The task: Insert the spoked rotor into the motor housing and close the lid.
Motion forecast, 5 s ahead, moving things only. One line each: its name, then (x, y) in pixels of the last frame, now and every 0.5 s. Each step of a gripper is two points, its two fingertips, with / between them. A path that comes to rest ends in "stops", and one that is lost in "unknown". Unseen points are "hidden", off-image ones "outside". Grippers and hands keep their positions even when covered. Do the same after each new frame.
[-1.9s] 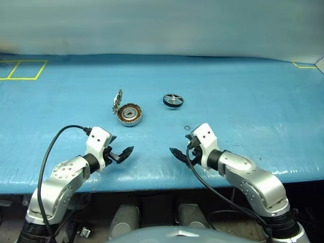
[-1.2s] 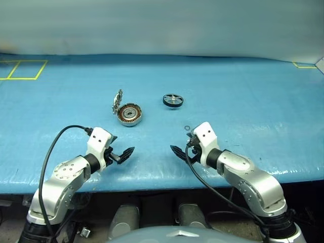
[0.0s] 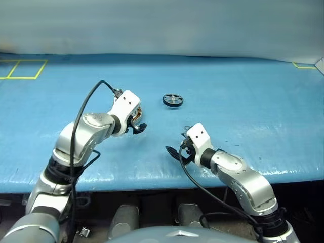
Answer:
motor housing with copper coils: (130, 115) (130, 115) (130, 115) (130, 115) (130, 115) (130, 115) (130, 115) (130, 115) (130, 115) (130, 115) (135, 121)
round metal motor lid: (117, 102) (117, 102) (117, 102) (117, 102) (117, 102) (117, 102) (117, 102) (117, 102) (117, 102) (117, 102) (124, 106)
left gripper: (131, 111)/(147, 125) (128, 107)/(143, 119) (127, 107)/(143, 121) (127, 108)/(143, 125) (127, 107)/(141, 125) (128, 107)/(140, 126) (129, 105)/(140, 125) (129, 105)/(140, 125) (130, 105)/(139, 126) (130, 107)/(136, 123) (136, 113)/(137, 129)
right gripper: (166, 146)/(181, 134) (165, 145)/(180, 132) (161, 146)/(176, 133) (161, 147)/(177, 135) (160, 148)/(176, 135) (160, 149)/(175, 136) (159, 149)/(174, 136) (160, 150)/(175, 137) stops

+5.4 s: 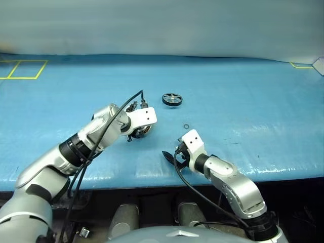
motor housing with copper coils: (140, 127) (145, 131) (147, 135) (147, 137) (148, 140) stops
round metal motor lid: (130, 110) (135, 115) (140, 117) (144, 118) (149, 120) (150, 122) stops
small dark ring washer: (187, 127) (187, 127) (187, 127) (187, 127) (187, 127) (187, 127) (187, 127) (186, 128) (185, 129) (181, 132) (165, 138)
left gripper: (141, 120)/(140, 135) (146, 127)/(142, 143) (148, 130)/(142, 147) (150, 131)/(139, 151) (155, 136)/(142, 160) (160, 147)/(153, 170) (142, 149)/(141, 156) (137, 149)/(139, 150) (142, 149)/(143, 150) (143, 149)/(145, 151) (138, 149)/(140, 150)
right gripper: (162, 151)/(178, 139) (162, 153)/(178, 142) (162, 153)/(178, 142) (163, 153)/(179, 143) (164, 154)/(181, 144) (172, 155)/(189, 146) (177, 138)/(192, 132) (179, 131)/(191, 127) (182, 131)/(188, 128) (179, 134)/(183, 131) (164, 140)/(168, 136)

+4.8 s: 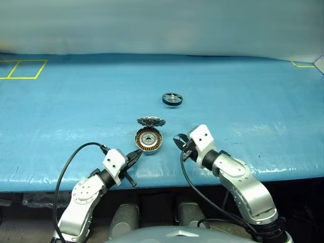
small dark ring washer: (176, 137) (149, 140) stops
left gripper: (141, 149)/(143, 151) (134, 148)/(135, 150) (132, 145)/(133, 147) (132, 144)/(133, 146) (132, 145)/(134, 146) (133, 145)/(134, 147) stops
right gripper: (173, 139)/(178, 134) (151, 141)/(152, 140) (144, 141)/(148, 137) (143, 141)/(147, 137) (146, 140)/(149, 137) (145, 140)/(148, 137) (146, 140)/(148, 138) (149, 142)/(151, 140) (148, 141)/(149, 139) (147, 142)/(149, 140) (151, 142)/(152, 140)

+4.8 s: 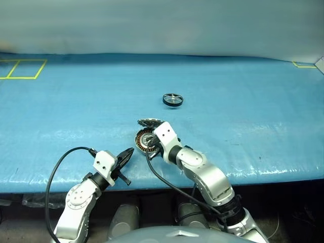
spoked rotor: (173, 100) (173, 100) (173, 100) (173, 100) (171, 100) (170, 100) (171, 101) (173, 100) (180, 111) (188, 125) (187, 142)
right gripper: (148, 143)/(150, 141) (154, 140)/(156, 138) (190, 110)/(192, 108) (171, 98)/(175, 94) (170, 99)/(176, 94) (169, 101)/(176, 94) (172, 105)/(176, 101) (174, 105)/(176, 102) (182, 116)/(184, 113) (192, 129)/(194, 126) (193, 146)/(195, 144)

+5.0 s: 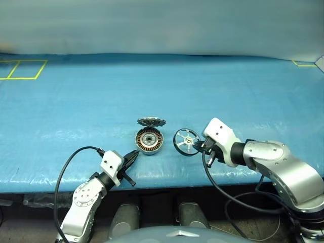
spoked rotor: (187, 142) (157, 141) (148, 138) (150, 137) (151, 137) (150, 138) stops
left gripper: (138, 149)/(140, 151) (134, 149)/(136, 151) (134, 150)/(135, 152) (134, 151)/(136, 152) (135, 151)/(136, 152) (135, 151)/(137, 152) (135, 151)/(137, 152) (134, 148)/(135, 150) (146, 136)/(148, 138) (161, 120)/(164, 124) (157, 128)/(159, 130)
right gripper: (193, 146)/(195, 144) (163, 146)/(165, 143) (153, 142)/(154, 140) (155, 141)/(156, 138) (156, 141)/(158, 138) (156, 142)/(158, 139) (155, 145)/(159, 139) (182, 134)/(186, 130) (186, 125)/(191, 122) (183, 117)/(188, 114) (183, 113)/(188, 110)

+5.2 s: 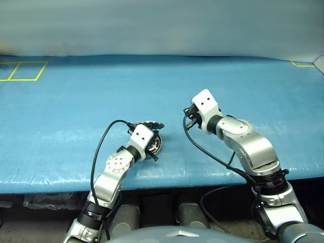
round metal motor lid: (150, 125) (151, 124) (150, 125) (149, 129) (148, 135) (148, 142) stops
left gripper: (156, 130)/(158, 132) (158, 130)/(160, 132) (152, 133)/(154, 135) (146, 142)/(148, 143) (145, 151)/(147, 152) (143, 159)/(145, 161) (142, 155)/(143, 156) (137, 151)/(138, 152) (138, 151)/(139, 152) stops
right gripper: (183, 111)/(188, 108) (183, 107)/(189, 104) (177, 104)/(182, 101) (166, 112)/(170, 109) (154, 127)/(157, 125) (143, 143)/(144, 141) (140, 146)/(150, 132) (136, 149)/(149, 131) (137, 145)/(151, 129) (138, 144)/(149, 131) (136, 144)/(147, 131)

